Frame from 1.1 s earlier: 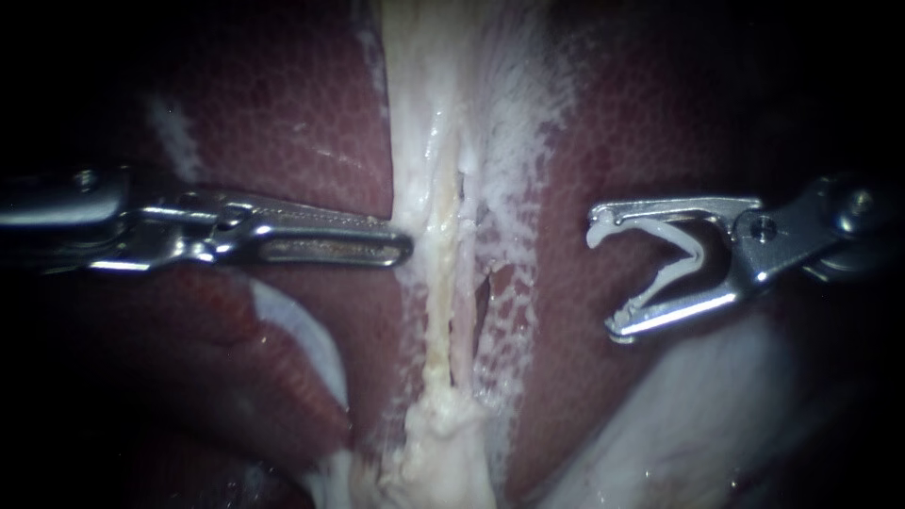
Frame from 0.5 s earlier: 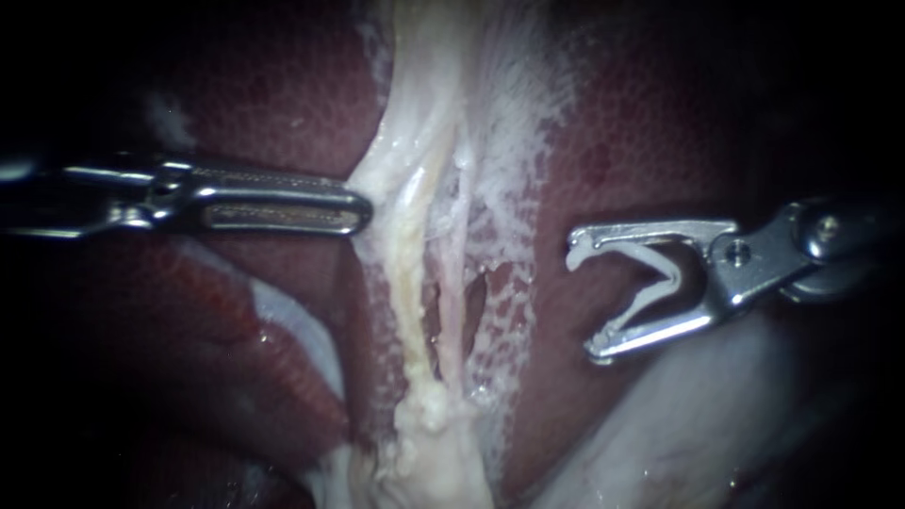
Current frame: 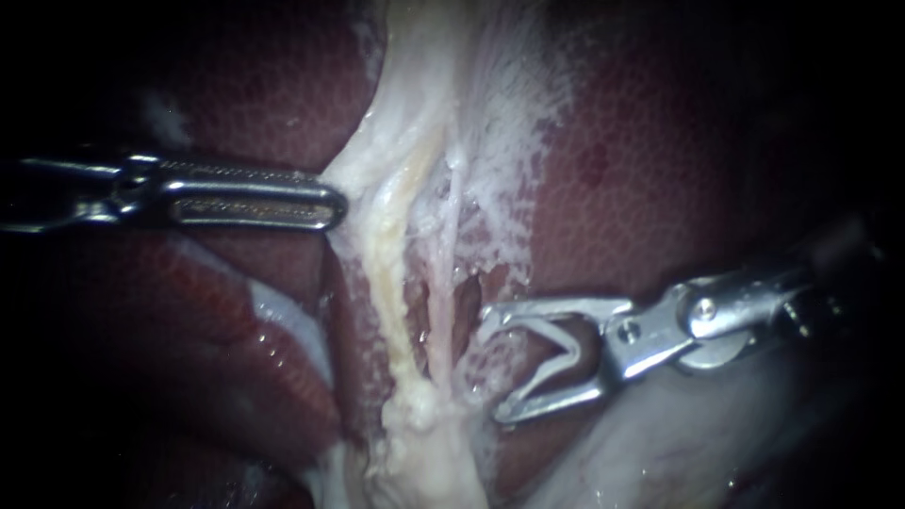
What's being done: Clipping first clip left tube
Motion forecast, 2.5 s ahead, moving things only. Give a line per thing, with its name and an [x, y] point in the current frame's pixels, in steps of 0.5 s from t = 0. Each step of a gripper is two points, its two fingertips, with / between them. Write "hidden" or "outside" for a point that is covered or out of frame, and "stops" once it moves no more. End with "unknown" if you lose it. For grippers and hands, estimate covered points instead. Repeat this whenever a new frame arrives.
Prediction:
white surgical clip: [530, 353] [479, 368] [446, 375] [415, 382] [399, 389] [399, 406]
left gripper: [342, 199]/[344, 213] [346, 206]/[348, 219] [350, 209]/[351, 222] [353, 211]/[354, 224] stops
right gripper: [484, 312]/[499, 416] [436, 327]/[447, 426] [403, 339]/[411, 437] [374, 350]/[379, 445] [358, 364]/[366, 441] [349, 404]/[352, 424]

